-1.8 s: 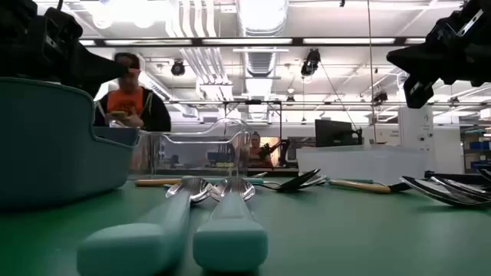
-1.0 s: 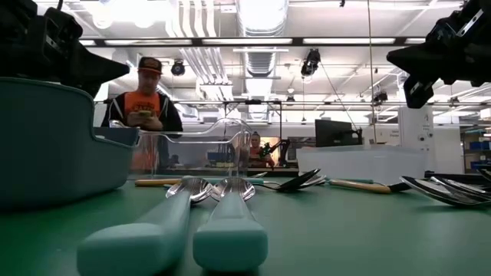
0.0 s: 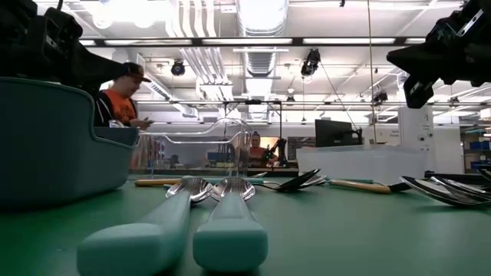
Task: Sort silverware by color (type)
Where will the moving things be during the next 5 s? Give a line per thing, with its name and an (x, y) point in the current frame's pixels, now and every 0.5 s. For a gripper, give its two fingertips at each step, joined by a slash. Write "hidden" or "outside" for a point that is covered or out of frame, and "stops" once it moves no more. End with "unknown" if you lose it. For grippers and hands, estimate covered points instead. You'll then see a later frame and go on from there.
robot's left gripper: (128, 71)/(128, 71) (128, 71)/(128, 71) (128, 71)/(128, 71) (128, 71)/(128, 71) (128, 71)/(128, 71) (128, 71)/(128, 71) (120, 11)/(120, 11) outside (163, 19)/(163, 19) (162, 15)/(162, 15) (163, 24)/(163, 24)
robot's right gripper: (383, 75)/(383, 75) (383, 75)/(383, 75) (383, 75)/(383, 75) (383, 75)/(383, 75) (383, 75)/(383, 75) (381, 75)/(380, 76) (372, 63)/(372, 63) (340, 32)/(340, 32) (333, 51)/(333, 51) (383, 85)/(383, 85) (393, 107)/(394, 107)

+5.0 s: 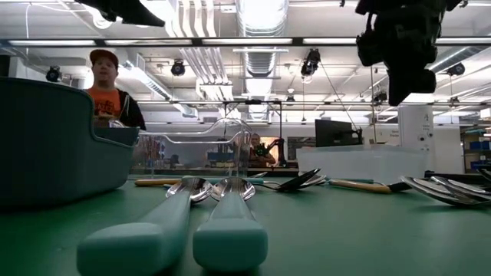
metal spoon with slim light teal handle: (453, 182) (453, 182) (453, 182) (453, 182) (453, 182) (453, 182) (453, 182) (453, 182) (443, 167) (420, 128) (371, 93)
robot's right gripper: (393, 107)/(394, 107) (443, 132)/(443, 132) (432, 152)/(432, 152) (439, 160)/(438, 160) (432, 161)/(428, 159) (443, 183)/(439, 179) (446, 193)/(443, 190) (442, 192)/(442, 192) (431, 181)/(431, 181) (410, 140)/(410, 140) (344, 90)/(344, 91)

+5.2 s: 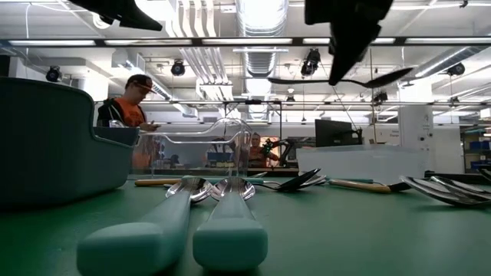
metal spoon with slim light teal handle: (344, 80) (317, 81) (313, 88) (337, 101) (351, 113) (364, 124) (369, 130) (364, 130) (359, 131) (361, 137) (364, 144)
robot's left gripper: (161, 29)/(161, 29) (162, 29)/(162, 29) (162, 28)/(162, 28) (162, 29)/(162, 29) (161, 30)/(161, 30) (162, 29)/(162, 29) (163, 31)/(163, 31) (168, 34)/(168, 34) (170, 19)/(170, 19) stops
robot's right gripper: (331, 85)/(331, 85) (313, 86)/(312, 86) (296, 89)/(296, 89) (327, 107)/(327, 107) (337, 116)/(337, 116) (361, 130)/(361, 130) (362, 135)/(362, 135) (361, 136)/(361, 136) (354, 136)/(354, 135) (362, 150)/(362, 150) (361, 160)/(360, 160)

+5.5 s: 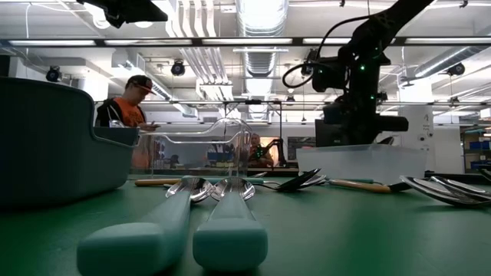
robot's left gripper: (168, 18)/(168, 18) (168, 18)/(168, 18) (168, 18)/(168, 18) (168, 18)/(168, 18) (168, 18)/(168, 18) (168, 18)/(168, 18) (168, 18)/(168, 18) (168, 19)/(168, 19) (168, 19)/(168, 19) (169, 17)/(169, 17) (185, 13)/(185, 13)
robot's right gripper: (357, 161)/(356, 161) (355, 163)/(355, 162) (354, 166)/(354, 166) (351, 166)/(351, 166) (351, 166)/(351, 166) (351, 166)/(351, 166) (351, 166)/(350, 166) (351, 166)/(350, 166) (351, 165)/(350, 165) (337, 144)/(337, 144) (312, 95)/(312, 95)

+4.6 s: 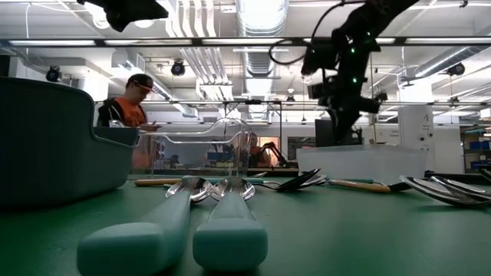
metal spoon with teal handle: (231, 228) (231, 228) (231, 228) (231, 228) (231, 228) (231, 228) (231, 228) (231, 228) (230, 228) (230, 228) (268, 188)
robot's left gripper: (169, 14)/(169, 14) (188, 12)/(188, 12) (199, 20)/(199, 20) (223, 28)/(223, 28) (232, 67)/(232, 67) (240, 117)/(239, 116) (235, 135)/(234, 131) (250, 130)/(251, 126) (251, 171)/(253, 177) (238, 181)/(237, 190) (233, 188)/(232, 196)
robot's right gripper: (336, 140)/(335, 139) (311, 88)/(311, 88) (316, 48)/(316, 49) (335, 38)/(334, 40) (364, 43)/(362, 45) (397, 28)/(393, 30) (388, 21)/(383, 24) (377, 24)/(372, 27) (370, 28)/(366, 30) stops

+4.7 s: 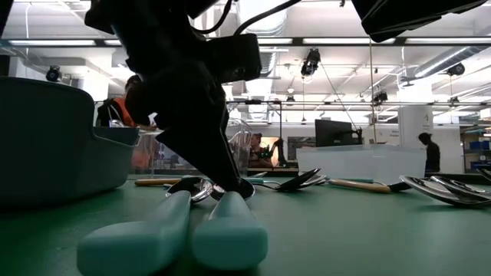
metal spoon with teal handle: (230, 228) (301, 152) (256, 187) (221, 215) (222, 215) (220, 216) (216, 217) (211, 218) (211, 218) (207, 220) (201, 225)
metal spoon with teal handle: (147, 234) (152, 233) (147, 233) (143, 233) (143, 233) (142, 233) (141, 233) (139, 234) (135, 234) (132, 234) (124, 235)
robot's left gripper: (238, 182)/(238, 190) (231, 190)/(231, 197) (239, 184)/(240, 190) (251, 154)/(256, 155) (239, 125)/(255, 115) (243, 167)/(264, 163) (223, 187)/(244, 192) (213, 186)/(243, 193) (219, 191)/(248, 199) (231, 191)/(262, 198) (216, 194)/(243, 201)
robot's right gripper: (370, 29)/(366, 31) (365, 31)/(361, 32) (364, 31)/(360, 33) (361, 32)/(357, 34) (361, 32)/(358, 34) (363, 35)/(359, 37) (368, 46)/(364, 47) stops

